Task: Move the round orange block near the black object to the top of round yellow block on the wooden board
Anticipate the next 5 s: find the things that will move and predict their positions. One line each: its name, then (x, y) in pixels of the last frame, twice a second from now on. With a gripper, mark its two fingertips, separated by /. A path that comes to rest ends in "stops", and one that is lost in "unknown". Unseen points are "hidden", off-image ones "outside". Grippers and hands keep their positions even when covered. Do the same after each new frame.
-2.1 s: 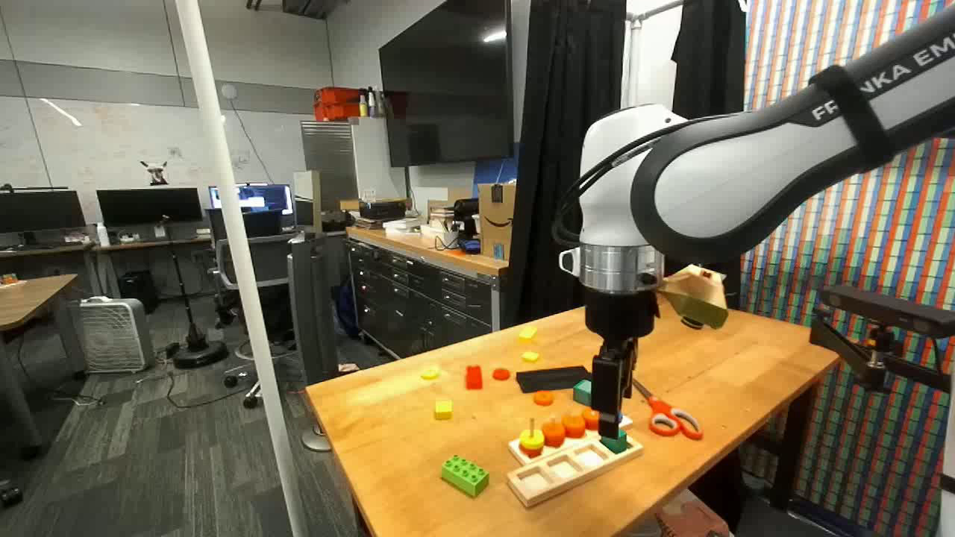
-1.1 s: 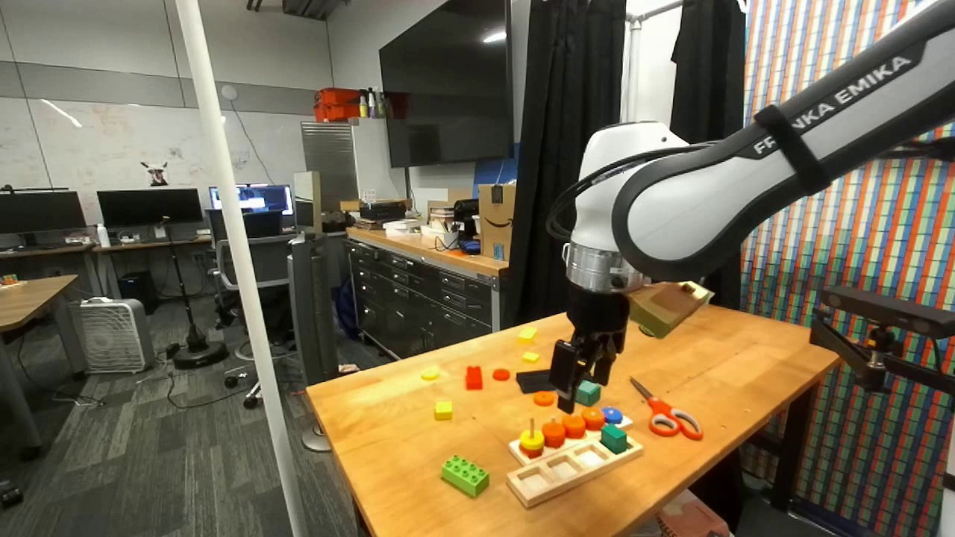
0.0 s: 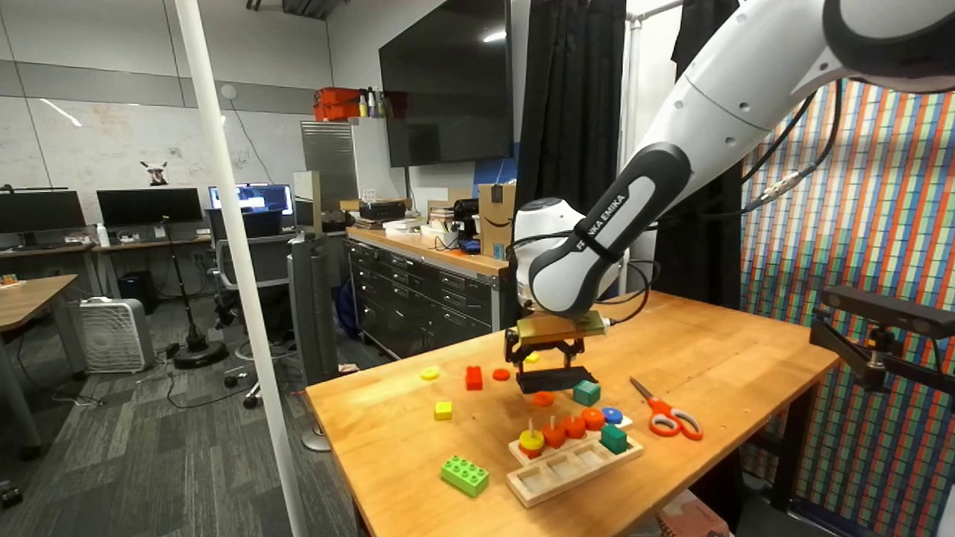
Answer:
round orange block: (543, 398) (543, 398) (543, 398) (543, 398) (543, 398) (543, 398) (542, 398) (539, 397) (534, 379) (536, 366) (539, 381)
gripper: (565, 368)/(523, 374) (548, 382)/(504, 384) (555, 381)/(511, 380) (558, 388)/(513, 386) (560, 395)/(516, 391) (563, 399)/(519, 395) (560, 402)/(522, 399) (550, 401)/(530, 399) (546, 385)/(526, 383) (546, 363)/(525, 361) (553, 381)/(530, 383)

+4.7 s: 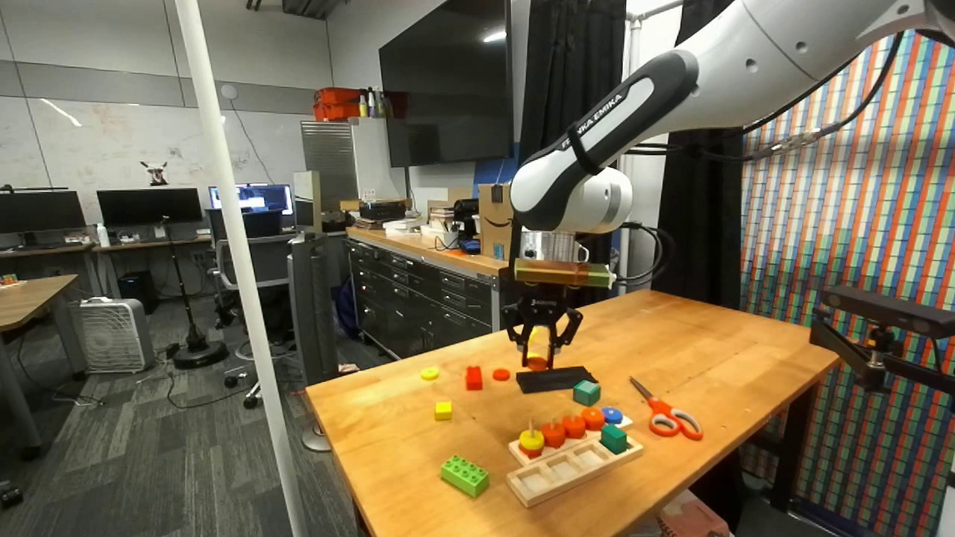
round orange block: (537, 364) (540, 389) (540, 402) (540, 415) (533, 413) (531, 412) (532, 414) (533, 424) (534, 434) (539, 439) (541, 439)
gripper: (549, 366)/(527, 365) (553, 390)/(530, 392) (554, 404)/(531, 409) (552, 415)/(529, 420) (545, 413)/(522, 417) (544, 412)/(521, 416) (545, 413)/(522, 417) (546, 414)/(524, 418) (546, 427)/(523, 432) (553, 437)/(517, 446) (550, 410)/(499, 419)

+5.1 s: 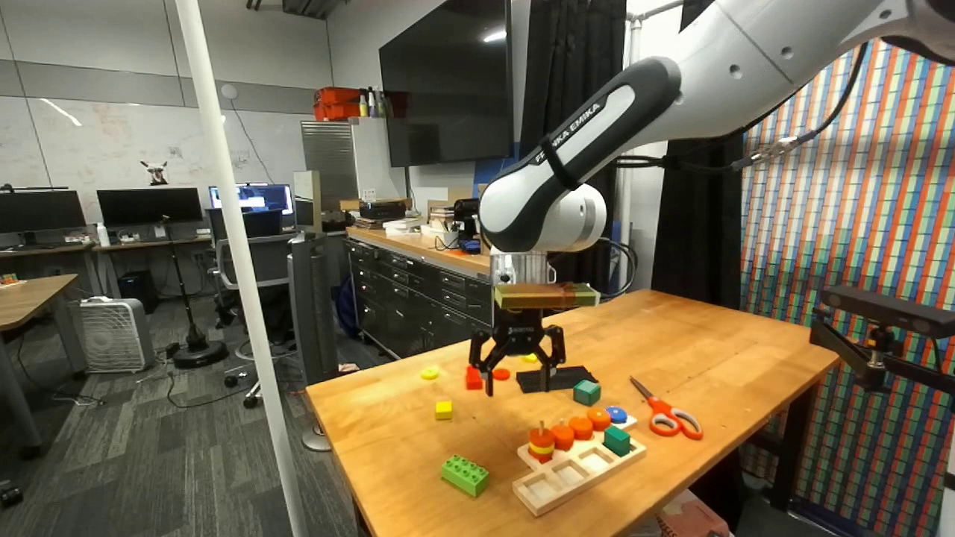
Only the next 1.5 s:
gripper: (544, 392)/(493, 397) (558, 291)/(506, 286) (620, 229)/(565, 214) (675, 253)/(613, 249)

